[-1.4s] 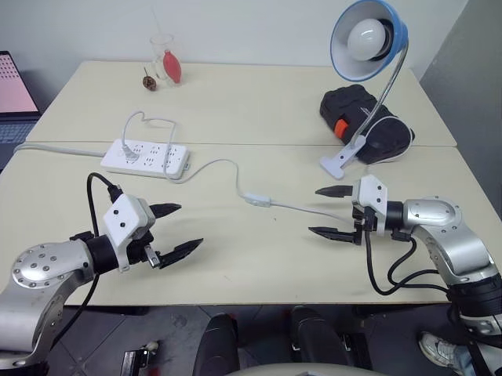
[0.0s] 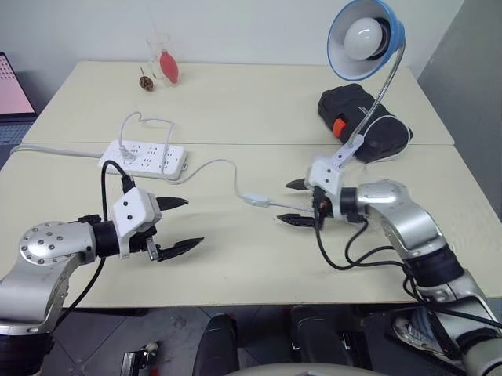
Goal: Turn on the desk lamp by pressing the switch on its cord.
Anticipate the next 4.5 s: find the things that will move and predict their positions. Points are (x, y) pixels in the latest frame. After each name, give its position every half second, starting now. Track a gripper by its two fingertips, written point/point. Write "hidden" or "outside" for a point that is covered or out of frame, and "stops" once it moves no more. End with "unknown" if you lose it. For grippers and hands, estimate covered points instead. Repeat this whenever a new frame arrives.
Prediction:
white inline cord switch: (256, 200) (256, 200) (257, 199) (254, 201) (251, 203) (249, 206) (249, 208) (250, 209) stops
left gripper: (189, 201)/(205, 237) (198, 207)/(211, 244) (200, 207)/(212, 244) (219, 198)/(229, 236) (240, 194)/(247, 232) (247, 195)/(254, 232) (247, 193)/(253, 228) (249, 198)/(253, 220) (250, 205)/(252, 218) (244, 201)/(247, 226)
right gripper: (285, 186)/(276, 216) (269, 188)/(263, 210) (266, 194)/(262, 207) (263, 197)/(260, 207) (260, 199)/(257, 210) (258, 201)/(256, 212) (257, 203)/(255, 214) (258, 204)/(257, 215) (260, 204)/(260, 215) (261, 203)/(261, 214)

